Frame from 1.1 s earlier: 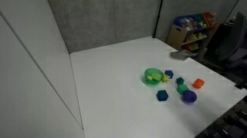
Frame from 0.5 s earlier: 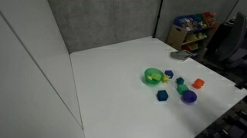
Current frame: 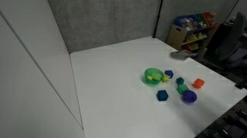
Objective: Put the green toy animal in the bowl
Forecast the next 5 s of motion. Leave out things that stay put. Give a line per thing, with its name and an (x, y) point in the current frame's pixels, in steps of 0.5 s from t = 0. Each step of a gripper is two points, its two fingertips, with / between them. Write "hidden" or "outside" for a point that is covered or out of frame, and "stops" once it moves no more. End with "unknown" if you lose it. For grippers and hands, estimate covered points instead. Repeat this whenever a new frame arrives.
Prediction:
dark teal polyhedral toy: (180, 81) (180, 81) (180, 81) (180, 81) (180, 81) (180, 81) (180, 81) (180, 81) (180, 81) (178, 77) (175, 70)
gripper: outside/(241, 43) (234, 53)/(221, 54) (217, 64)/(205, 65) (209, 75)/(197, 76) (204, 76)/(193, 77) (201, 77)/(190, 78) (196, 77)/(185, 79) (191, 80)/(181, 82) (186, 81)/(177, 83) (184, 80)/(179, 81) (182, 71)/(179, 72)

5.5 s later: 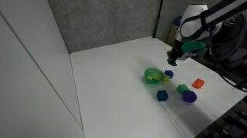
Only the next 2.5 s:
dark teal polyhedral toy: (172, 62) (163, 64) (159, 71) (156, 77) stops
gripper: (173, 63)/(171, 63) (165, 64)/(162, 64) (168, 64)/(160, 65) (174, 57)/(162, 59) (184, 47)/(172, 49) (198, 44)/(187, 47)

